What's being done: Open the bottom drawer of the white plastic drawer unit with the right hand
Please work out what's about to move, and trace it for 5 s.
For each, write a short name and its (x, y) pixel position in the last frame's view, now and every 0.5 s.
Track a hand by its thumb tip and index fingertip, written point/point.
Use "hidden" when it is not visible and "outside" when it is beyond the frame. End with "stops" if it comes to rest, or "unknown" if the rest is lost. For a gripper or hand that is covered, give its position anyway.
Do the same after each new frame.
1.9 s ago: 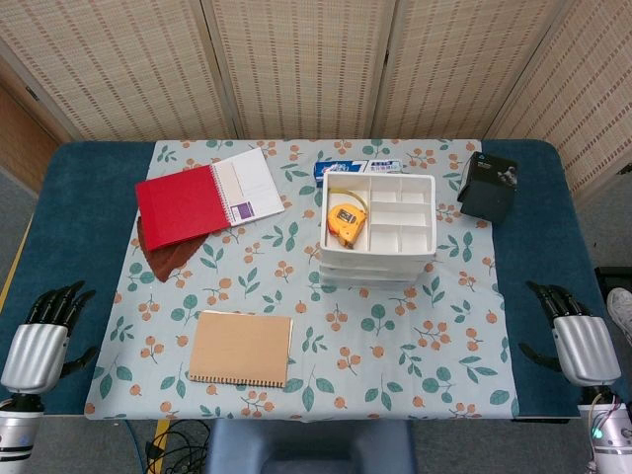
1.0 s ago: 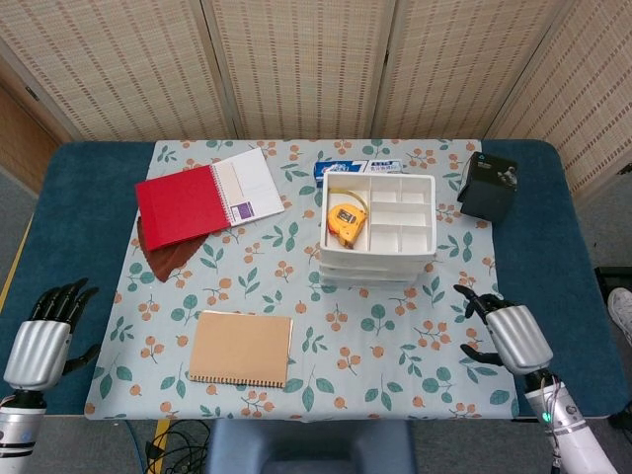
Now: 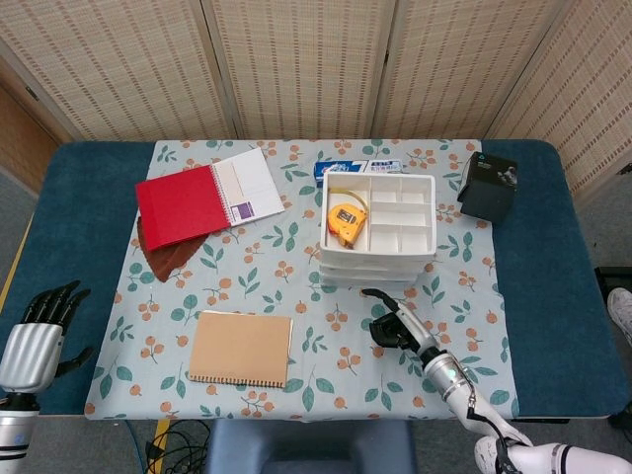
clear plastic drawer: (367, 263) (367, 263) (367, 263) (365, 263) (364, 264) (366, 269) (367, 269) (367, 269) (367, 269) (367, 272) (367, 288)
left hand: (91, 349)/(90, 290) (88, 348)/(86, 290) (89, 348)/(87, 289) (88, 349)/(86, 290) (90, 349)/(89, 290) (92, 349)/(91, 290) (96, 349)/(95, 291) (99, 348)/(100, 289) stops
right hand: (376, 331)/(361, 291) (367, 319)/(358, 279) (366, 314)/(357, 276) (361, 312)/(352, 276) (361, 314)/(349, 279) (365, 325)/(351, 291) (372, 339)/(360, 295) (392, 331)/(377, 289) (404, 321)/(390, 281) (403, 317)/(385, 291) (404, 334)/(384, 313)

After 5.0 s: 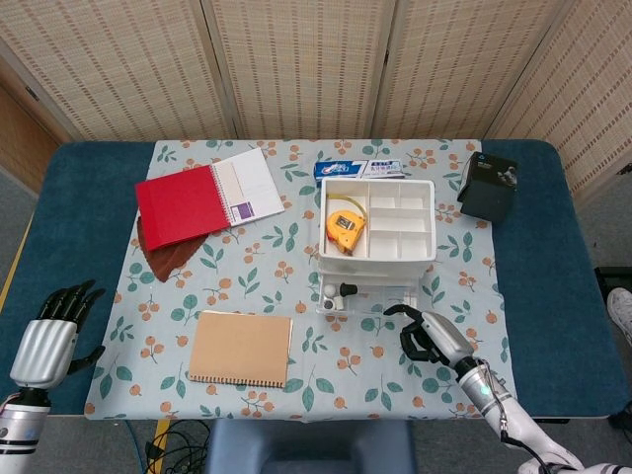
clear plastic drawer: (367, 288) (368, 301) stops
small black knob: (348, 289) (350, 302) (350, 302) (350, 302) (350, 302) (350, 302) (350, 302) (350, 303) (350, 304) (367, 294) (422, 293)
right hand: (404, 334)/(384, 313) (407, 348)/(387, 325) (401, 345)/(388, 303) (375, 326)/(363, 299) (358, 317)/(348, 296) (353, 315)/(342, 294) (353, 313)/(343, 294) (352, 311)/(344, 295) (351, 310)/(344, 296) (369, 302)/(362, 286) (424, 301)/(418, 284)

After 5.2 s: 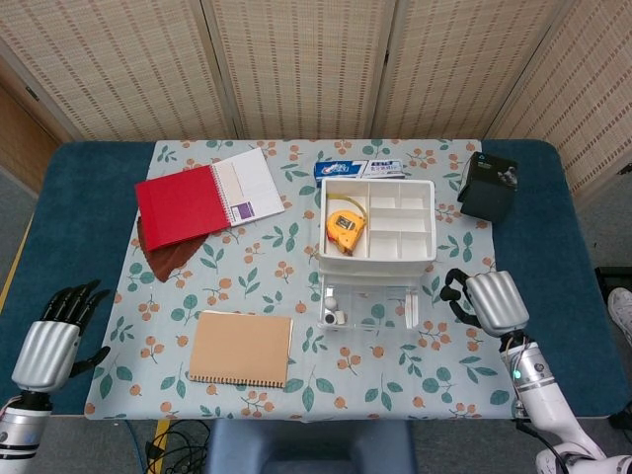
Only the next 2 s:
small black knob: (450, 294) (436, 315) (424, 320) stops
right hand: (452, 302)/(447, 285) (438, 322)/(433, 307) (427, 326)/(420, 309) (444, 323)/(437, 304) (471, 317)/(463, 298)

